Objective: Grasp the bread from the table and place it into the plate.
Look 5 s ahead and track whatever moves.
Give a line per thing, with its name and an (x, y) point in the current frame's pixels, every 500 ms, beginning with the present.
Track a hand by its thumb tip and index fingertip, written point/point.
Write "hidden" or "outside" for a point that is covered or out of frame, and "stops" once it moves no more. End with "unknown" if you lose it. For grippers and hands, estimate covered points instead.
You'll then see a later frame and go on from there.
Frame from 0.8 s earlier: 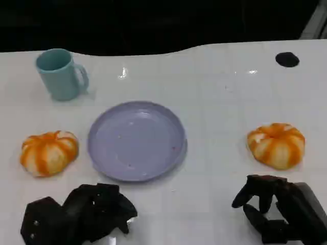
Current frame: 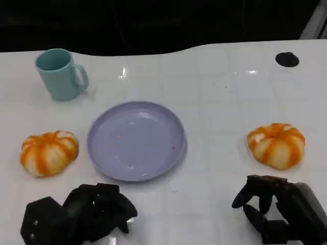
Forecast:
orange-striped bread roll: (276, 146) (276, 146) (276, 146) (276, 146) (276, 146) (276, 146) (276, 145) (272, 140) (262, 131) (227, 127) (194, 128)
right robot hand: (245, 206)/(234, 206) (244, 196)/(234, 192) (249, 184)/(241, 162) (258, 173)/(252, 128) (262, 173)/(254, 124) (265, 168)/(255, 119) (266, 163)/(254, 130) (261, 156)/(252, 138) (248, 146)/(245, 136) (217, 141)/(216, 134) (186, 143)/(182, 132)

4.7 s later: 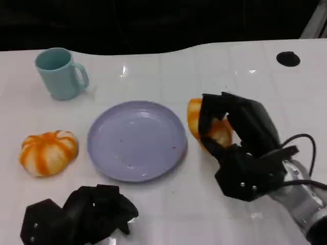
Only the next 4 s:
orange-striped bread roll: (210, 126) (183, 129) (157, 132) (141, 149) (138, 154) stops
right robot hand: (202, 139)/(202, 133) (175, 145)/(168, 131) (148, 150)/(133, 130) (135, 154)/(118, 108) (160, 164)/(143, 106) (196, 172)/(182, 122) (231, 180)/(219, 160) (251, 193)/(240, 192) (253, 197)/(242, 195)

